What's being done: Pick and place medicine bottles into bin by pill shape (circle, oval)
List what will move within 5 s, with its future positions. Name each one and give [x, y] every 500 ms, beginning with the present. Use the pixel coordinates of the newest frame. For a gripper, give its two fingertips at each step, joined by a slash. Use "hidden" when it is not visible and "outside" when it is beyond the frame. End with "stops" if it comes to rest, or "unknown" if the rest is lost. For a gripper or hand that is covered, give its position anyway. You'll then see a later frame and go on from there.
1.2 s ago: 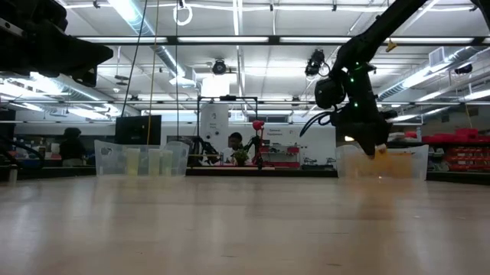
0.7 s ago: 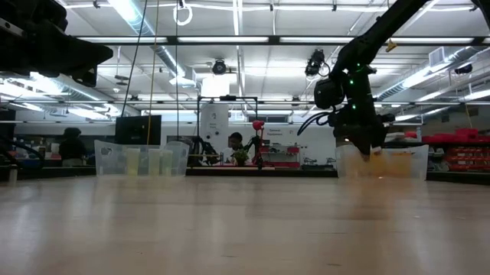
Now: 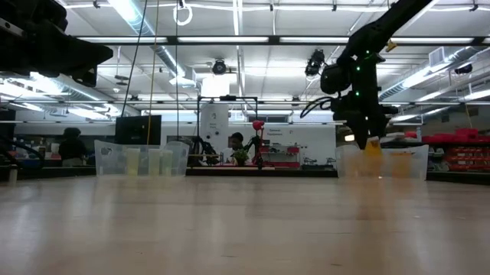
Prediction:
orange medicine bottle: [374, 154] [363, 157] [369, 164] stops
robot's right gripper: [364, 150]/[376, 147] [352, 151]/[364, 150] [358, 161]/[371, 160] [355, 158]/[371, 157] [356, 136]/[371, 137] [346, 88]/[357, 95] [340, 81]/[345, 93] [361, 76]/[354, 90] [378, 99]/[369, 112] stops

